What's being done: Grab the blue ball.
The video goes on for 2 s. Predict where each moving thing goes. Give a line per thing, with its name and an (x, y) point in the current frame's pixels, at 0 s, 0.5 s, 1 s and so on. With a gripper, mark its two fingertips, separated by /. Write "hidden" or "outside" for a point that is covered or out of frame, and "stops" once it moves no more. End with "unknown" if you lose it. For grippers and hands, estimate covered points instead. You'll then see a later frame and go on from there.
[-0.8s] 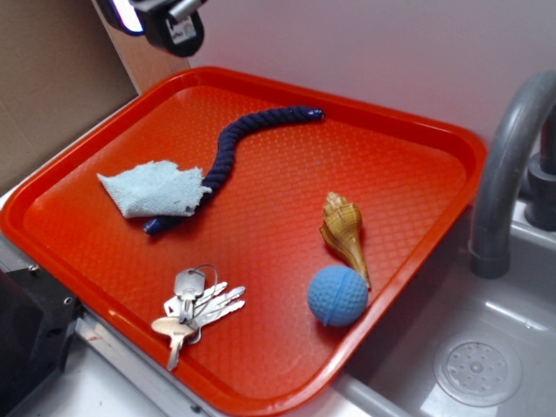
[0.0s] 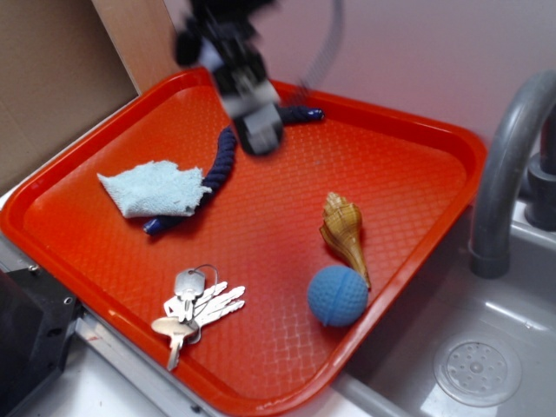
blue ball: (337, 296) (344, 294) (350, 292) (341, 265) (322, 222)
robot's right gripper: (261, 109)/(279, 148) (331, 217)/(299, 275) (364, 290)/(305, 350) (391, 303)/(356, 352) (335, 209)/(311, 245)

